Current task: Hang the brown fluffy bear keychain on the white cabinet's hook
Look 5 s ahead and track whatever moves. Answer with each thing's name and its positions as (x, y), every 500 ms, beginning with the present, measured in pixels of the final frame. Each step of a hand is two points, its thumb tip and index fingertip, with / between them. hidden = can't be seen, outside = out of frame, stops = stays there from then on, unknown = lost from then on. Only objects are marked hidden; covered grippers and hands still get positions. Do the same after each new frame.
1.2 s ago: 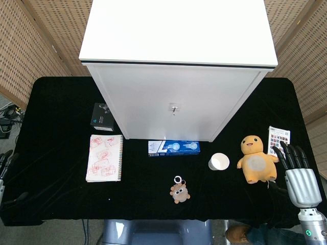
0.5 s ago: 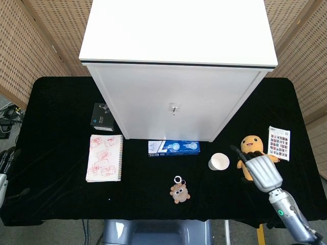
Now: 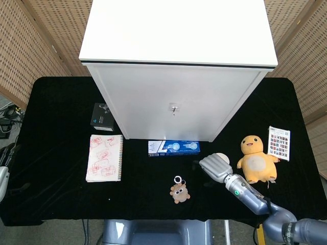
brown fluffy bear keychain: (180, 191) (180, 191) (180, 191) (180, 191) (180, 191) (180, 191) (179, 191) (177, 186) (176, 176) (181, 162) (182, 149)
right robot hand: (204, 185)/(194, 164) (185, 180)/(180, 170) (176, 179)/(173, 172) (175, 180)/(172, 174) (175, 180)/(172, 175) (174, 179)/(172, 176) (173, 179)/(171, 175) (171, 175)/(168, 171) (172, 169)/(168, 164) (177, 154)/(174, 148) (178, 138)/(175, 132)

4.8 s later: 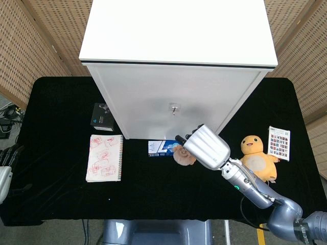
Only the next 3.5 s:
brown fluffy bear keychain: (184, 154) (180, 141) (178, 134) (175, 129) (174, 128) (173, 127) stops
right robot hand: (180, 143)/(176, 137) (176, 129)/(173, 123) (170, 123)/(166, 117) (167, 119)/(163, 113) (166, 117)/(162, 111) (165, 117)/(159, 110) (173, 126)/(169, 116) (221, 141)/(217, 128)

